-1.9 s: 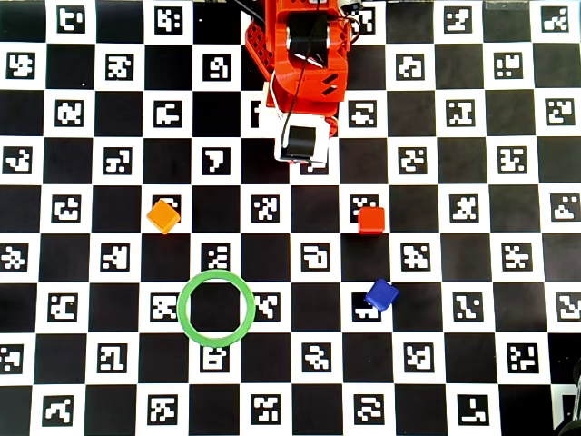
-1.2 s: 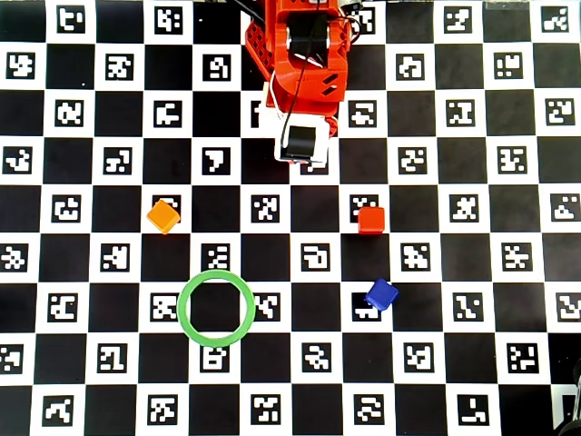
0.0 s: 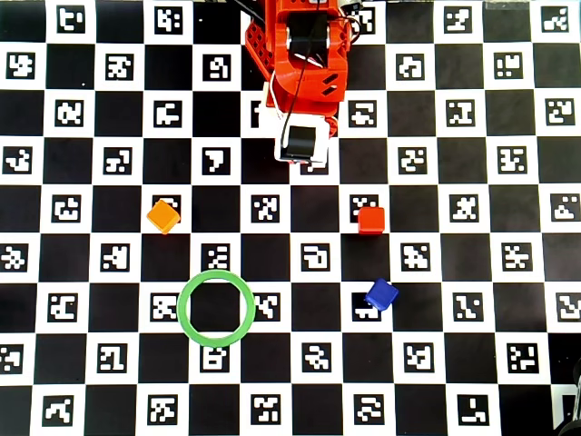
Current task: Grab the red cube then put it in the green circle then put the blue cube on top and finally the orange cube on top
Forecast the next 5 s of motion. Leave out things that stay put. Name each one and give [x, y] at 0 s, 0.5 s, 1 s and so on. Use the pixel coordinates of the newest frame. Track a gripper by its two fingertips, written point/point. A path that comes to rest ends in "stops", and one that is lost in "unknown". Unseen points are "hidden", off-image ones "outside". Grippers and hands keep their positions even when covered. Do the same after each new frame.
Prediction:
red robot gripper: [298, 163]/[296, 158] [300, 163]/[298, 158] [316, 167]/[310, 162] [335, 176]/[327, 167] [365, 208]/[359, 179] [376, 234]/[374, 193] [380, 247]/[381, 200] [380, 251]/[383, 201] [376, 256]/[379, 203] [372, 263]/[374, 205] [371, 254]/[372, 206]

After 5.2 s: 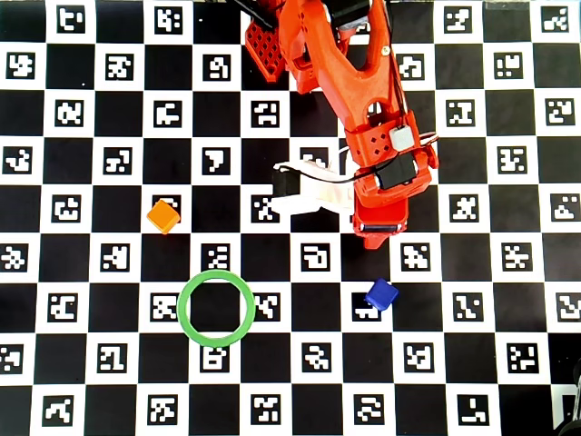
red robot gripper: [371, 248]/[372, 206] [374, 247]/[373, 208] [355, 241]/[352, 212] [329, 247]/[323, 218] [271, 282]/[267, 253] [237, 309]/[237, 280] [217, 324]/[218, 295] [208, 326]/[210, 297] [210, 327]/[213, 296] [212, 328]/[215, 295] [212, 336]/[215, 294]

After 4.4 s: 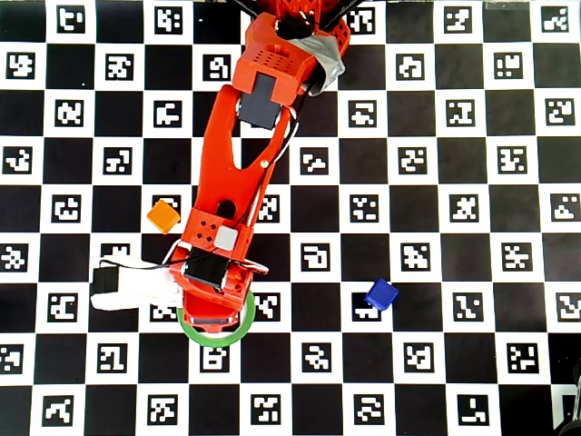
red robot gripper: [212, 327]/[215, 295] [212, 334]/[215, 294] [212, 342]/[215, 292] [206, 350]/[212, 292] [233, 354]/[239, 289] [300, 346]/[305, 284] [366, 337]/[372, 280] [381, 330]/[393, 278] [374, 326]/[392, 277] [369, 328]/[389, 279] [369, 333]/[389, 282]

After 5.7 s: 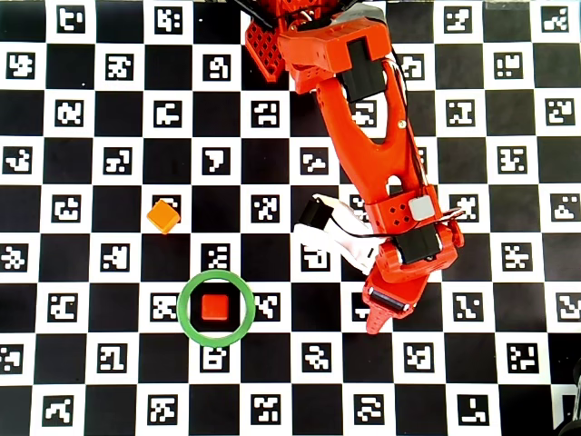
red robot gripper: [371, 332]/[389, 282] [377, 321]/[389, 282] [376, 315]/[387, 283] [371, 306]/[382, 277] [351, 293]/[357, 265] [289, 303]/[290, 274] [252, 318]/[253, 288] [234, 326]/[234, 297] [229, 327]/[230, 298] [222, 328]/[224, 299] [219, 329]/[221, 298]

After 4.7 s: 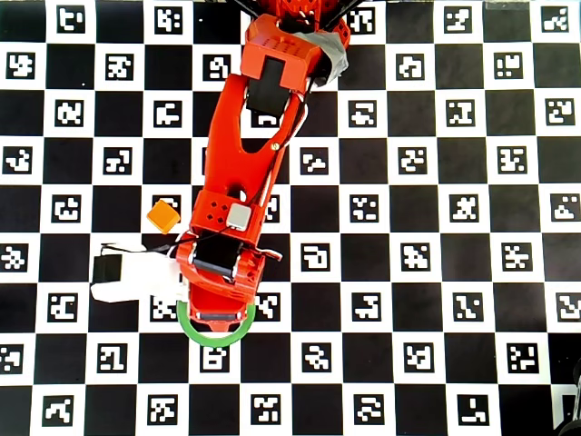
red robot gripper: [219, 329]/[221, 299] [219, 329]/[221, 298] [219, 329]/[221, 297] [220, 329]/[221, 296] [217, 344]/[220, 292] [192, 322]/[203, 268] [163, 289]/[183, 237] [138, 262]/[166, 212] [130, 256]/[161, 207] [123, 250]/[155, 202] [134, 255]/[167, 206]

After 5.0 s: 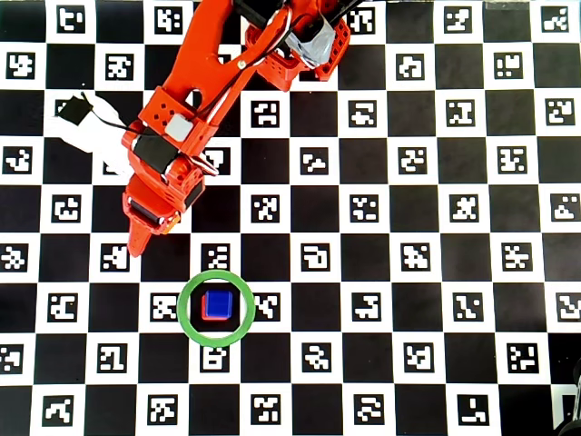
red robot gripper: [134, 255]/[167, 206] [138, 258]/[172, 207] [141, 251]/[171, 205] [147, 241]/[171, 204] [153, 232]/[172, 203] [164, 239]/[180, 213] [179, 261]/[190, 234] [197, 293]/[204, 265] [214, 324]/[217, 295] stops

